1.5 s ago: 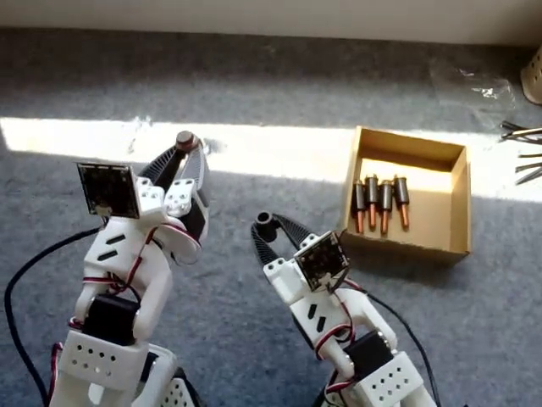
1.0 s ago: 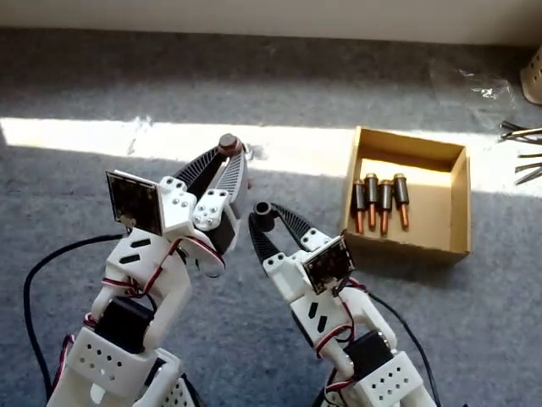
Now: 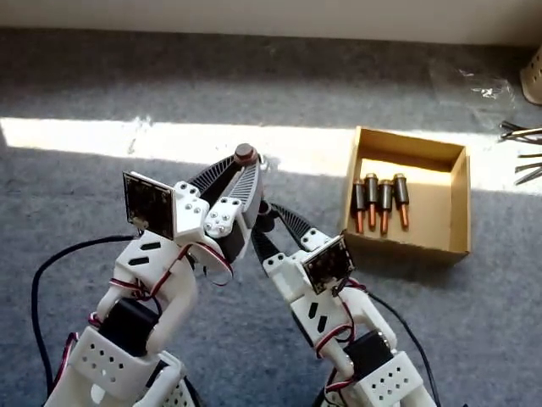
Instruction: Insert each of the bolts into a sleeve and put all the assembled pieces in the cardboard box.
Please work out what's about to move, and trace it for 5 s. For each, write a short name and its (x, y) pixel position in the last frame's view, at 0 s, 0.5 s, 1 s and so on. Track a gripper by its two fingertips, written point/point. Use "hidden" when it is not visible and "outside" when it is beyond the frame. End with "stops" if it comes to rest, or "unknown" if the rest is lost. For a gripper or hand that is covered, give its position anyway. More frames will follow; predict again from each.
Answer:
copper-colored hex bolt: (246, 164) (247, 170) (247, 176) (247, 181) (247, 183) (248, 184) (250, 187) (252, 190) (261, 214) (265, 214) (274, 219)
black cylindrical sleeve: (264, 216) (264, 219) (264, 221) (264, 224) (267, 221) (266, 222) (266, 222) (266, 221) (266, 222) (268, 220) (275, 220)
left gripper: (240, 154)/(258, 157) (239, 160)/(258, 163) (239, 166)/(258, 169) (239, 171)/(257, 175) (238, 173)/(257, 176) (240, 173)/(259, 177) (243, 175)/(261, 179) (246, 178)/(264, 182) (251, 202)/(271, 206) (249, 197)/(275, 204) (237, 193)/(277, 204)
right gripper: (252, 215)/(273, 205) (253, 217)/(271, 207) (254, 219)/(270, 209) (255, 221)/(268, 211) (256, 219)/(275, 209) (255, 219)/(273, 209) (255, 220)/(271, 209) (255, 220)/(271, 209) (256, 220)/(276, 212) (258, 219)/(279, 210) (265, 218)/(287, 211)

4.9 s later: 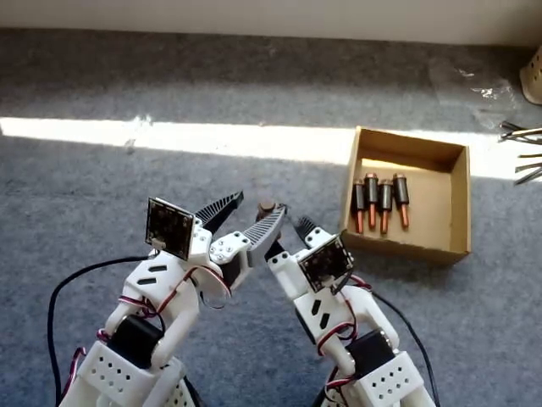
copper-colored hex bolt: (268, 219) (295, 219) (321, 219) (347, 219) (362, 215) (389, 198) (421, 188) (426, 194) (422, 198) (416, 199) (415, 199)
black cylindrical sleeve: (269, 220) (295, 220) (321, 220) (347, 220) (362, 215) (389, 194) (421, 180) (427, 184) (422, 187) (415, 189) (414, 189)
left gripper: (242, 193)/(285, 206) (218, 189)/(248, 198) (194, 185)/(211, 190) (170, 181)/(174, 181) (159, 194)/(163, 194) (142, 206)/(147, 206) (143, 217)/(148, 216) (143, 217)/(148, 216) (143, 215)/(147, 214) (142, 212)/(146, 211) (124, 190)/(128, 190)
right gripper: (260, 218)/(282, 210) (285, 218)/(307, 211) (311, 217)/(332, 213) (336, 217)/(357, 214) (351, 214)/(372, 210) (378, 195)/(399, 193) (412, 179)/(432, 180) (418, 182)/(438, 185) (414, 180)/(437, 183) (411, 174)/(437, 177) (397, 161)/(425, 161)

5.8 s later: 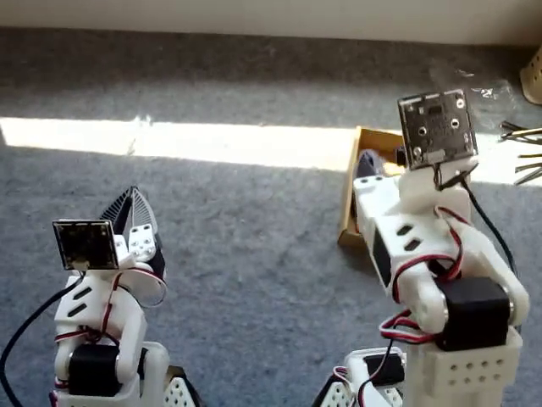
left gripper: (131, 187)/(135, 187) (141, 209)/(145, 209) (133, 218)/(137, 218) (135, 226)/(140, 226) (144, 253)/(149, 252) (148, 268)/(153, 268) (152, 284)/(158, 283) (147, 285)/(152, 285) (145, 285)/(150, 285) (150, 286)/(156, 286) (153, 287)/(158, 287)
right gripper: (369, 152)/(398, 148) (362, 201)/(393, 197) (379, 223)/(390, 223) (366, 227)/(373, 227) (350, 256)/(356, 255) (349, 268)/(355, 268) (348, 281)/(354, 280) stops

